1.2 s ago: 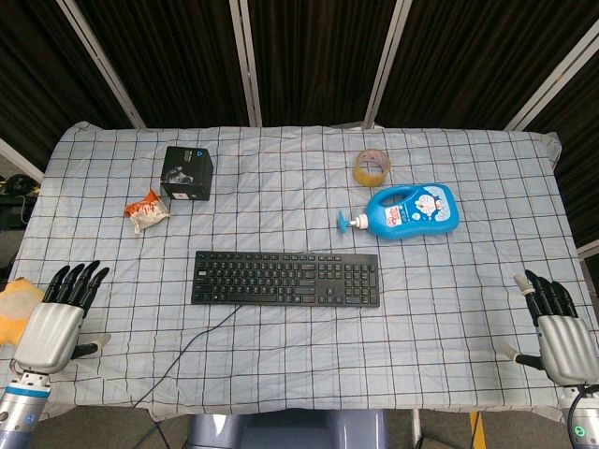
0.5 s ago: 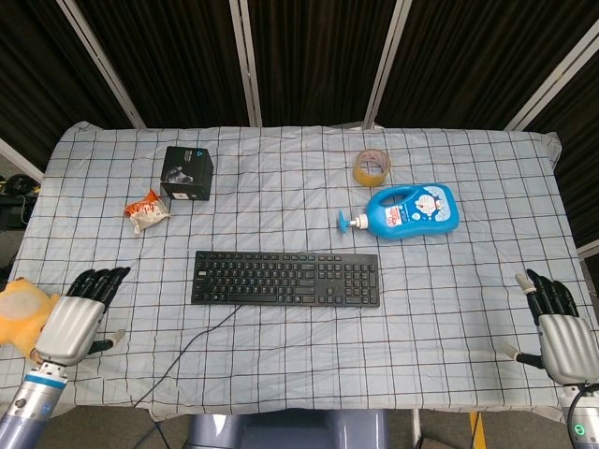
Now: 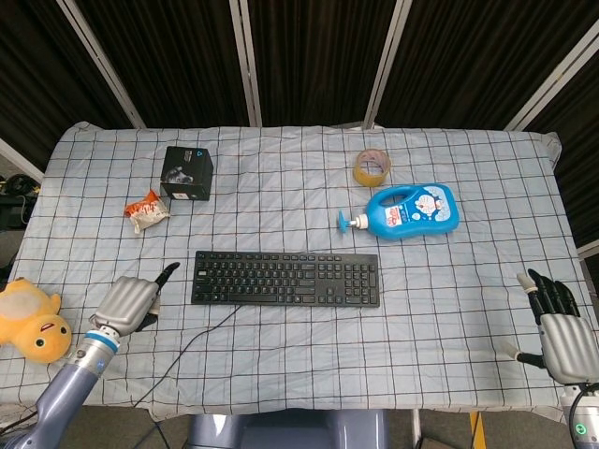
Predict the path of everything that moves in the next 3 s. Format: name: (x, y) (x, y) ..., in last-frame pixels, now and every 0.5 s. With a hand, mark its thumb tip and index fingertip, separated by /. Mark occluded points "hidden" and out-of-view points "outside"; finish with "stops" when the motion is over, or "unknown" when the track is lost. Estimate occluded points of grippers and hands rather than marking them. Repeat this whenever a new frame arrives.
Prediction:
left robot hand: (156, 300)/(178, 264) (190, 313)/(212, 286) (202, 317)/(222, 291) (200, 315)/(219, 291) (202, 315)/(219, 292) (203, 314)/(220, 293) (199, 290)/(221, 255)

